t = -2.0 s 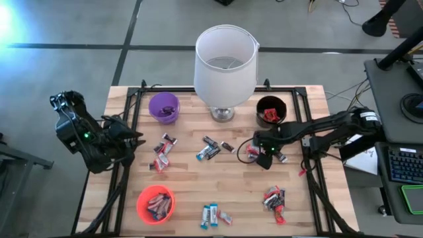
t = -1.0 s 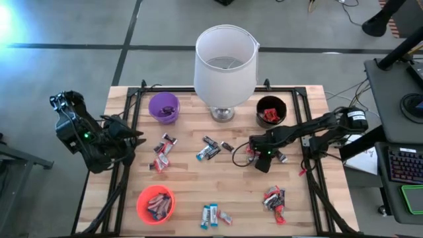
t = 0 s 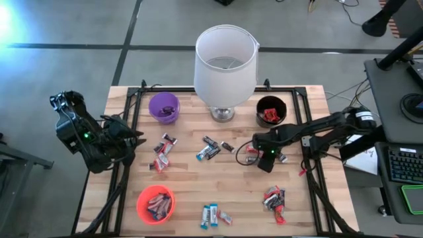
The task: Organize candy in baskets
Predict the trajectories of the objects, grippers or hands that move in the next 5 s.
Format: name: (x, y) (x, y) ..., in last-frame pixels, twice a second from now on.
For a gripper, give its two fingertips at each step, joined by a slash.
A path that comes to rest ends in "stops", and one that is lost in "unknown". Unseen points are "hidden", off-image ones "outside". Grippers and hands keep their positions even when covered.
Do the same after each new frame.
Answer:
brown and silver candy bar: (253, 159) (253, 159) (253, 159) (253, 158) (254, 155) (234, 149) (203, 139) (187, 137) (178, 135) stops
robot's left gripper: (144, 134)/(146, 139) (144, 134)/(146, 139) (144, 134)/(146, 139) (144, 134)/(146, 139) (144, 134)/(146, 139) (144, 129)/(148, 134) (151, 133)/(155, 137) (157, 133)/(162, 135) (164, 134)/(170, 136) (171, 133)/(176, 135) (174, 135)/(179, 138)
robot's right gripper: (264, 162)/(265, 162) (261, 164)/(263, 159) (257, 163)/(259, 158) (259, 160)/(259, 159) (260, 161)/(260, 161) (237, 153)/(237, 153) (207, 141)/(207, 141) (190, 138)/(190, 138) (183, 138)/(183, 137) stops

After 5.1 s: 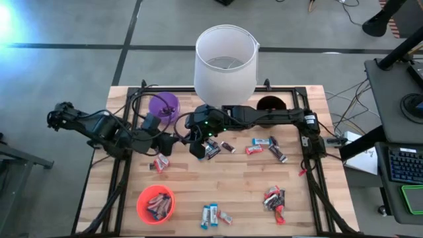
brown and silver candy bar: (175, 137) (175, 137) (167, 131) (155, 119) (147, 102) (157, 101) hidden hidden hidden (167, 109) (167, 109)
robot's left gripper: (174, 135)/(179, 138) (178, 138)/(178, 139) (174, 136)/(174, 136) (153, 118)/(153, 118) (143, 97)/(143, 97) (158, 102)/(158, 102) (163, 104)/(164, 105) (162, 102)/(166, 105) (159, 95)/(163, 99) stops
robot's right gripper: (184, 140)/(184, 140) (183, 140)/(183, 140) (183, 143)/(183, 138) (191, 146)/(193, 139) (211, 155)/(213, 148) (221, 152)/(223, 145) (226, 151)/(228, 144) (232, 146)/(234, 139) (232, 149)/(235, 143) (224, 150)/(227, 145) (225, 146)/(229, 141)

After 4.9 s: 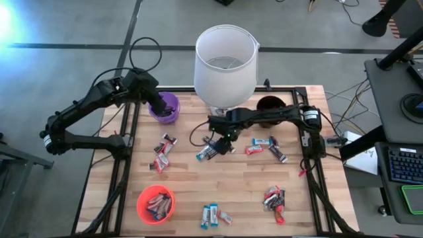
brown and silver candy bar: (228, 147) hidden hidden (224, 143) (210, 132) (198, 121) (195, 126) (194, 135) (195, 142) (194, 145) (191, 144)
robot's left gripper: (158, 93)/(162, 97) (158, 93)/(162, 97) (160, 94)/(163, 97) (164, 98)/(166, 101) (175, 107)/(177, 110) (179, 106)/(181, 110) (179, 111)/(181, 115) (179, 116)/(180, 121) (179, 119)/(180, 123) (179, 128)/(179, 133) (184, 139)/(184, 144)
robot's right gripper: (224, 145)/(228, 140) (227, 149)/(230, 145) (229, 151)/(231, 147) (230, 147)/(230, 147) (213, 135)/(213, 135) (198, 120)/(199, 120) (196, 129)/(196, 129) (196, 138)/(196, 138) (197, 145)/(197, 145) (198, 153)/(198, 153) (193, 147)/(193, 147)

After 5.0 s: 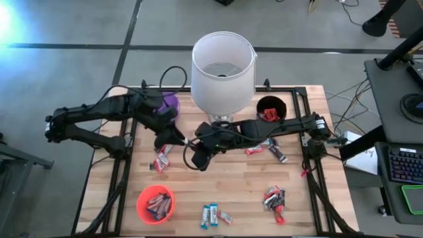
brown and silver candy bar: (191, 144) (191, 143) (191, 143) (190, 146) (180, 136) (171, 123) (167, 116) (165, 112) stops
robot's left gripper: (184, 139)/(184, 144) (190, 140)/(190, 144) (190, 142)/(190, 144) (188, 144)/(188, 144) (177, 135)/(177, 135) (169, 112)/(169, 112) (159, 100)/(159, 101) (158, 102)/(160, 105) (155, 104)/(160, 109) (153, 113)/(156, 118) (145, 122)/(148, 128)
robot's right gripper: (193, 147)/(193, 147) (193, 147)/(193, 146) (193, 147)/(194, 147) (192, 151)/(194, 149) (210, 167)/(213, 161) (225, 177)/(228, 172) (235, 173)/(237, 167) (236, 173)/(238, 167) (230, 170)/(232, 163) (212, 165)/(214, 159) (210, 160)/(214, 155)

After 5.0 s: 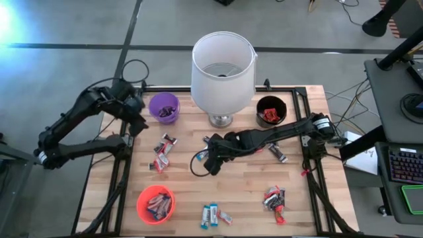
red and silver candy bar: (167, 148) (167, 148) (167, 148) (167, 148) (167, 148) (167, 148) (167, 148) (168, 147) (171, 147) (178, 146) (182, 146)
robot's left gripper: (145, 122)/(148, 128) (146, 128)/(149, 133) (158, 131)/(161, 136) (158, 136)/(161, 140) (164, 140)/(168, 145) (163, 145)/(167, 149) (164, 146)/(168, 151) (166, 148)/(167, 149) (169, 148)/(169, 148) (178, 142)/(178, 142) (179, 147)/(179, 147)
robot's right gripper: (210, 160)/(214, 155) (211, 165)/(215, 160) (212, 165)/(215, 160) (212, 165)/(215, 160) (212, 165)/(215, 160) (212, 168)/(215, 162) (212, 168)/(215, 162) (212, 168)/(215, 162) (212, 168)/(215, 162) (195, 170)/(197, 164) (182, 158)/(185, 153)

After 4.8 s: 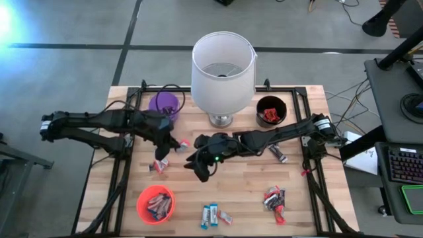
red and silver candy bar: (182, 146) (182, 145) (181, 143) (181, 144) (181, 145) hidden hidden hidden hidden hidden (268, 114)
robot's left gripper: (179, 146)/(179, 146) (178, 143)/(178, 143) (177, 142)/(177, 142) (178, 144)/(178, 144) (179, 145)/(179, 145) (177, 148)/(176, 153) (169, 146)/(167, 152) (164, 146)/(162, 152) (163, 144)/(161, 151) (162, 125)/(163, 131) (161, 125)/(164, 131)
robot's right gripper: (185, 166)/(186, 161) (182, 153)/(185, 149) (182, 147)/(185, 143) (182, 142)/(186, 138) (183, 143)/(183, 143) (184, 148)/(184, 148) (209, 156)/(209, 156) (241, 146)/(241, 146) (261, 128)/(261, 128) (280, 106)/(280, 106) (285, 100)/(285, 100)

